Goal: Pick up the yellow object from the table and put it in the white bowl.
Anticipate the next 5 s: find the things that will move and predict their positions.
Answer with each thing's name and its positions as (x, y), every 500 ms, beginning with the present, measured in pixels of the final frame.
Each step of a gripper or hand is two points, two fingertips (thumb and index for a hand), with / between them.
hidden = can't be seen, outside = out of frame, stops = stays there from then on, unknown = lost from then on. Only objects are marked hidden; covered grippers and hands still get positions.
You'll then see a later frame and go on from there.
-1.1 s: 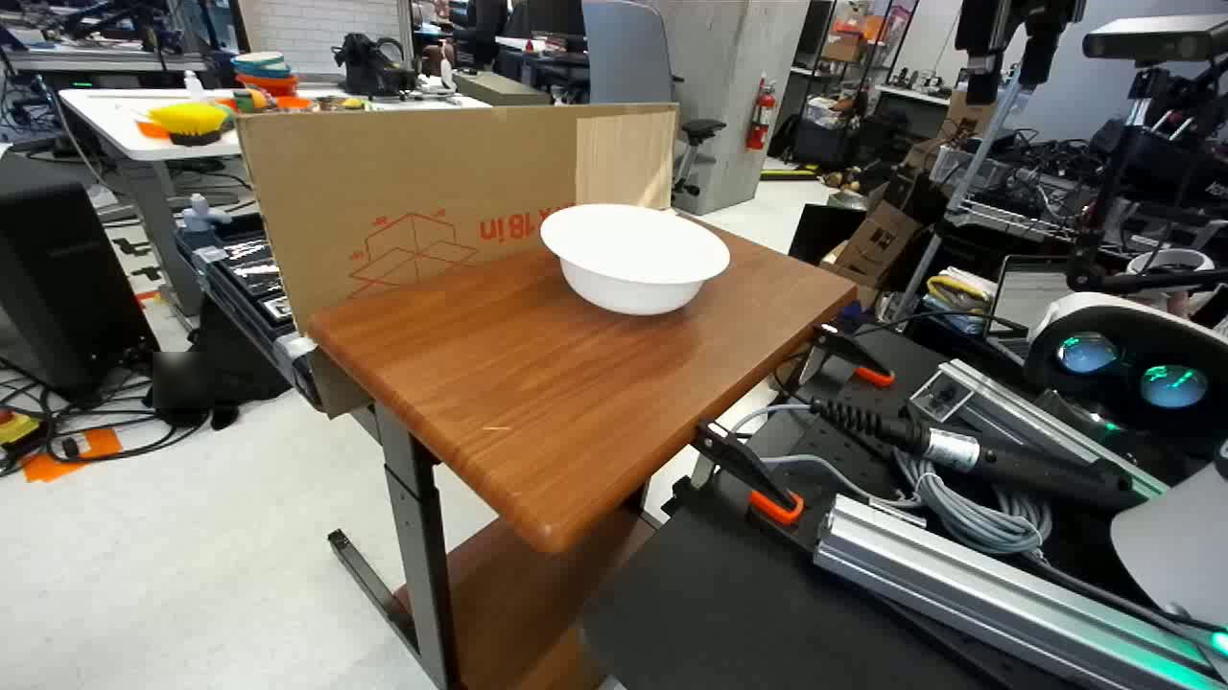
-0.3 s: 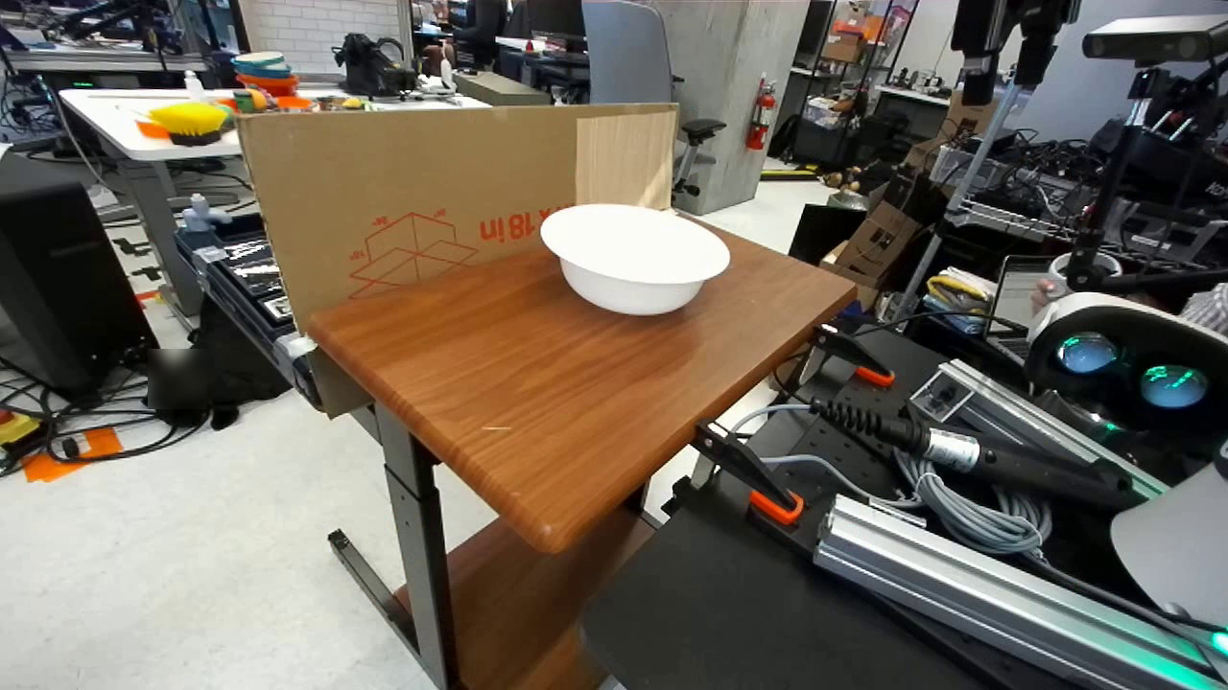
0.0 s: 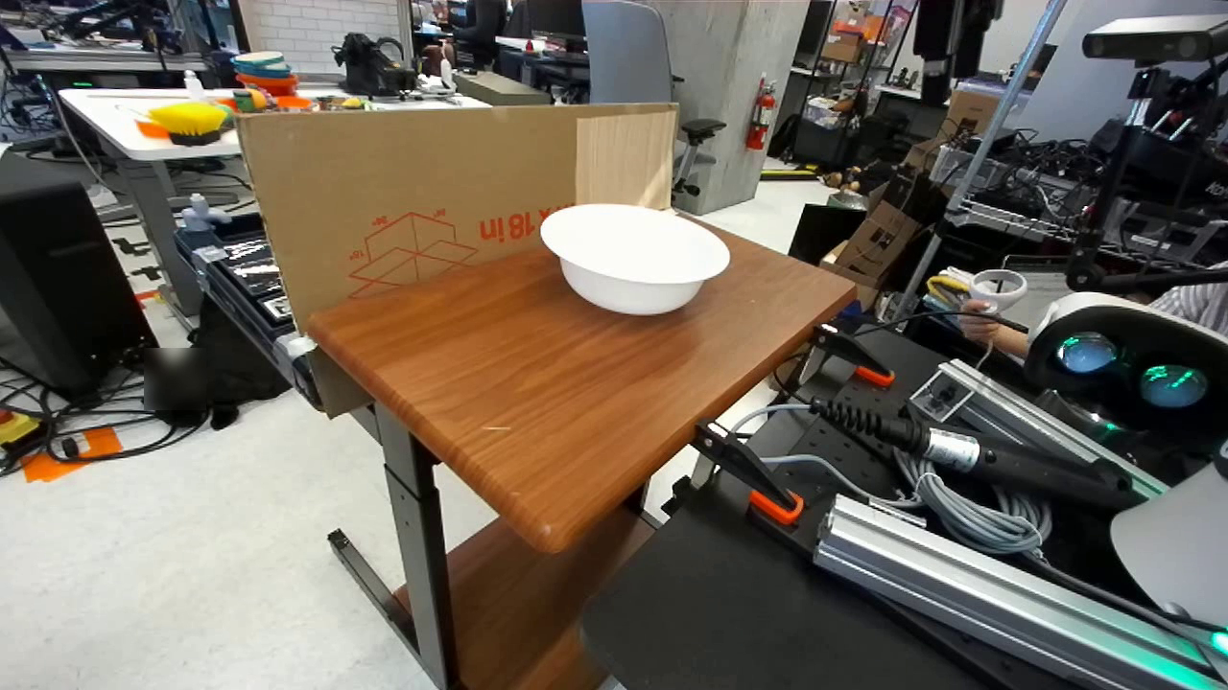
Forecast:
white VR controller: (992, 299) (948, 308) (919, 328) hidden hidden hidden hidden hidden hidden hidden (984, 312)
human hand: (980, 307)/(959, 310) (945, 318)/(924, 322) (927, 345)/(906, 347) outside outside outside outside outside outside outside (971, 316)/(946, 320)
gripper: (965, 75)/(937, 101) (846, 97)/(845, 118) (763, 102)/(779, 120) (712, 147)/(711, 165) (706, 173)/(702, 188) (679, 185)/(676, 201) (670, 212)/(667, 229) (675, 224)/(674, 231) (708, 221)/(708, 225) (711, 198)/(711, 202) (681, 108)/(681, 112)

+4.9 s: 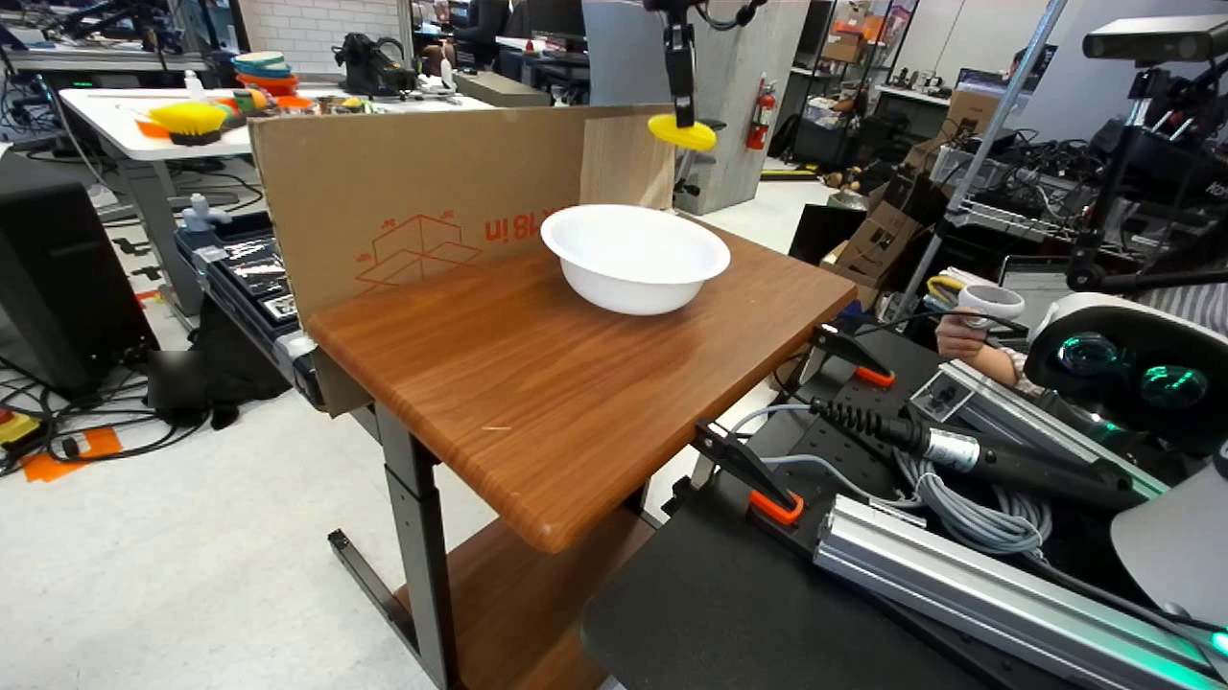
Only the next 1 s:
yellow toy corn: (681, 132) (678, 177) (676, 222)
gripper: (690, 130)/(690, 134) (663, 133)/(664, 137) (675, 207)/(678, 213)

